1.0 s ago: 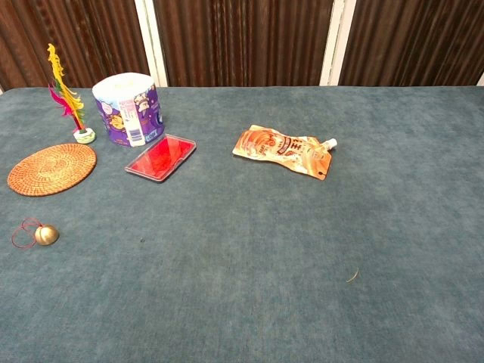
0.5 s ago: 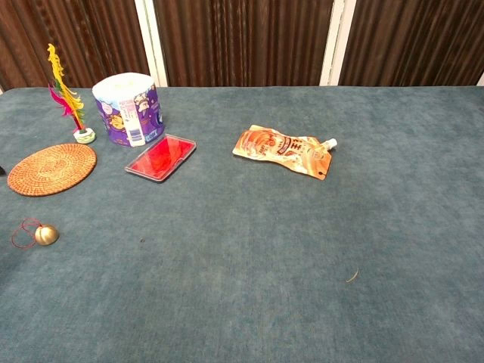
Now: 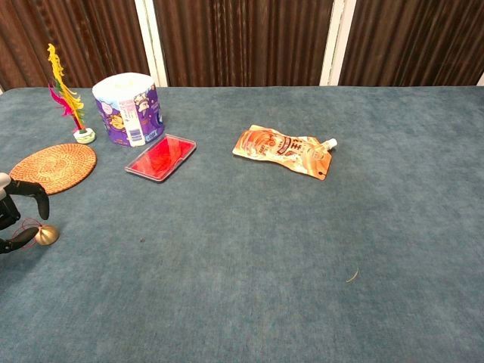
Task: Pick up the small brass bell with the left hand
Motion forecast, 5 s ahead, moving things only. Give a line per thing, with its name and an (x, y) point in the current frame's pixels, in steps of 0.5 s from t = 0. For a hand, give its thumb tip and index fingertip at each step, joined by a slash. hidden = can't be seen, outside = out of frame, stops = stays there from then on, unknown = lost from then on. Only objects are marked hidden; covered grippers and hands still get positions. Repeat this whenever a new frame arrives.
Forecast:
small brass bell with red string: (46, 234) (46, 235) (47, 235) (48, 235) (48, 234) (50, 228) (57, 215) (67, 220) (72, 233) (73, 237) (73, 237)
left robot hand: (37, 229)/(45, 217) (39, 229)/(44, 221) (41, 230)/(44, 225) (42, 229)/(44, 224) (42, 228)/(44, 223) (44, 223)/(43, 217) (51, 210)/(50, 204) (61, 215)/(60, 209) (64, 226)/(75, 210) outside outside

